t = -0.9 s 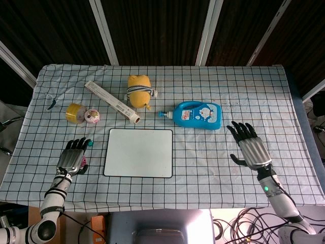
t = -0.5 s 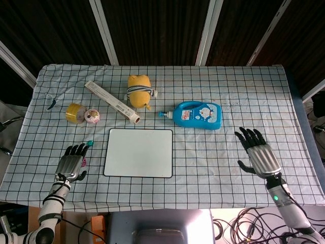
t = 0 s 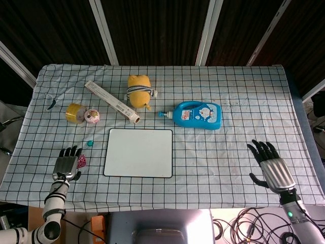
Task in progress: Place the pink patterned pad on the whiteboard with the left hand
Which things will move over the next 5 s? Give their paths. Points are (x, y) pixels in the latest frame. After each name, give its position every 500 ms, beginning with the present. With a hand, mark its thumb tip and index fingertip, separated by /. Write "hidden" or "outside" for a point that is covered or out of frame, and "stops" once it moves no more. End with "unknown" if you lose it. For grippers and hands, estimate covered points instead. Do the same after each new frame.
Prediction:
pink patterned pad: (77, 162) (77, 162) (76, 162) (80, 160) (105, 156) (130, 157) (135, 158) stops
left robot hand: (80, 172)/(81, 148) (78, 170)/(79, 152) (77, 169)/(78, 153) (80, 165)/(81, 154) (104, 161)/(106, 151) (130, 163)/(134, 148) (116, 153)/(119, 133) (93, 149)/(94, 136) (90, 148)/(90, 138) stops
right robot hand: (250, 174)/(248, 144) (252, 174)/(250, 145) (254, 175)/(251, 146) (255, 176)/(253, 147) (258, 173)/(258, 144) (264, 170)/(266, 139) (267, 170)/(269, 139) (262, 172)/(263, 142) stops

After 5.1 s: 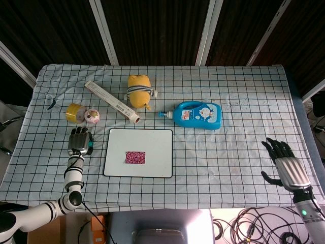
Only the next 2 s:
small teal round magnet: (90, 144) (100, 146) (122, 153) (132, 157) (134, 159)
left robot hand: (91, 147)/(91, 140) (100, 150)/(102, 142) (123, 158)/(125, 149) (132, 162)/(134, 153) (133, 164)/(138, 146)

